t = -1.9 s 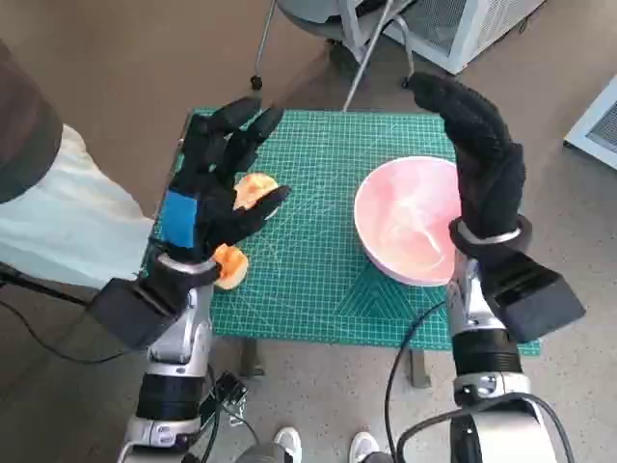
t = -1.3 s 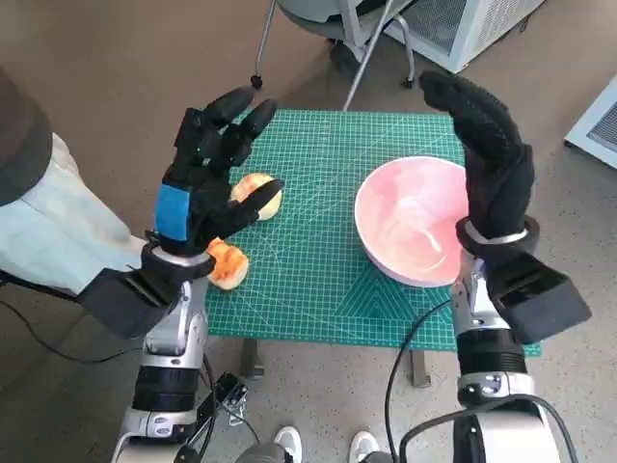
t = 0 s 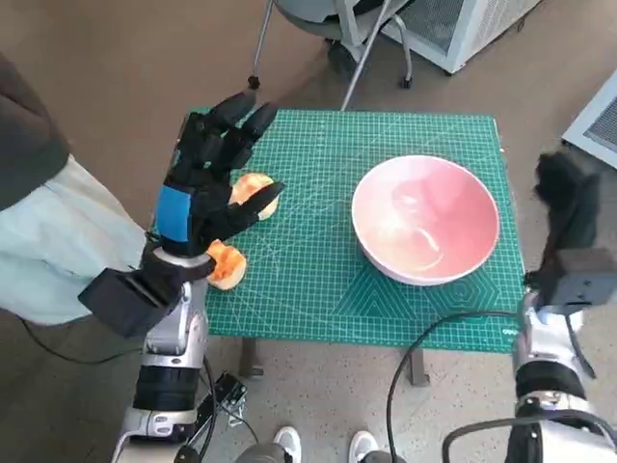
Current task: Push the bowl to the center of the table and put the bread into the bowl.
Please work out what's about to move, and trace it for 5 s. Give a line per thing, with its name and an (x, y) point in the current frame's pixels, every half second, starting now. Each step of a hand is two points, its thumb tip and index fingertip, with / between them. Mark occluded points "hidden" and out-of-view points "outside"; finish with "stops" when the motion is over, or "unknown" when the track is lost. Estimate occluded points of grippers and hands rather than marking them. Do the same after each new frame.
pink bowl: (426, 220) (426, 220) (402, 221) (371, 217) (353, 215) stops
oblong striped bread: (213, 256) (213, 256) (213, 256) (213, 256) (213, 256) (213, 256) (213, 256) (213, 256) (213, 256) (214, 235) (215, 214)
hand on the left: (282, 185)/(275, 106) (277, 184)/(269, 101) (269, 192)/(260, 109) (259, 201)/(249, 117) (241, 213)/(230, 131) (205, 230)/(204, 150) (192, 252)/(215, 176) (198, 268)/(239, 206) (198, 273)/(253, 231) (202, 256)/(255, 215) (207, 239)/(257, 198)
hand on the right: (596, 174)/(541, 161) (558, 194)/(505, 188) (524, 181)/(467, 176) (499, 163)/(441, 160) (490, 144)/(431, 141) (522, 115)/(450, 99) (557, 123)/(447, 75) (571, 151)/(435, 82) (573, 158)/(437, 87) (574, 161)/(439, 89) (576, 164)/(442, 91)

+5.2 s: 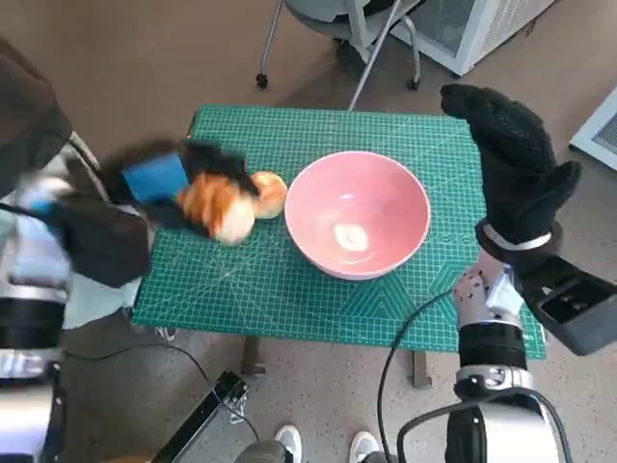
oblong striped bread: (215, 205) (281, 161) (319, 171) (336, 195) (347, 217) (345, 224) stops
hand on the left: (209, 232)/(257, 191) (270, 195)/(325, 148) (307, 201)/(360, 163) (307, 202)/(363, 148) (291, 196)/(349, 123) (245, 177)/(289, 105) (220, 171)/(257, 102) (229, 184)/(265, 121) (238, 197)/(273, 139) (242, 208)/(277, 159) (243, 216)/(278, 179)
hand on the right: (577, 165)/(443, 92) (572, 167)/(439, 95) (571, 168)/(438, 95) (578, 169)/(446, 95) (586, 170)/(454, 94) (584, 168)/(454, 94) (586, 168)/(455, 94) (592, 170)/(458, 93) (598, 173)/(462, 91) (603, 179)/(464, 94) (608, 187)/(467, 98)

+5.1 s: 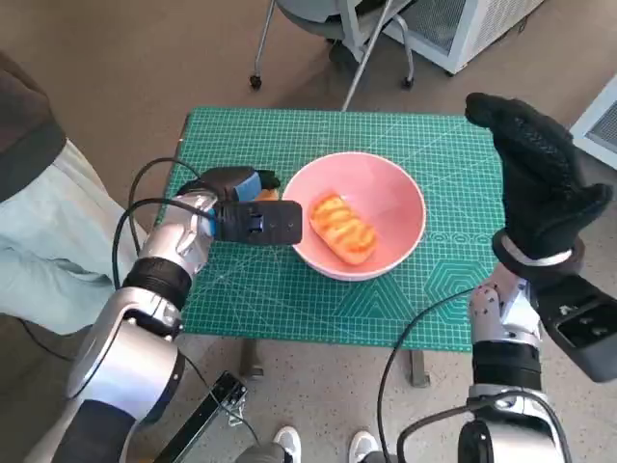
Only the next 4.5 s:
round bread bun: (255, 203) (246, 208) (228, 216) (247, 172) (275, 143) (334, 177) (382, 204) stops
hand on the left: (243, 218)/(279, 183) (237, 221)/(270, 196) (218, 230)/(254, 195) (234, 189)/(271, 155) (257, 160)/(294, 128) (306, 173)/(339, 151) (345, 188)/(378, 166) (342, 210)/(394, 150) (298, 163)/(295, 46) (258, 163)/(247, 44)
hand on the right: (609, 189)/(468, 99) (602, 186)/(461, 100) (597, 186)/(459, 102) (588, 183)/(452, 103) (581, 180)/(446, 103) (581, 180)/(446, 104) (582, 180)/(446, 104) (584, 178)/(447, 102) (581, 159)/(448, 84) (570, 143)/(440, 66)

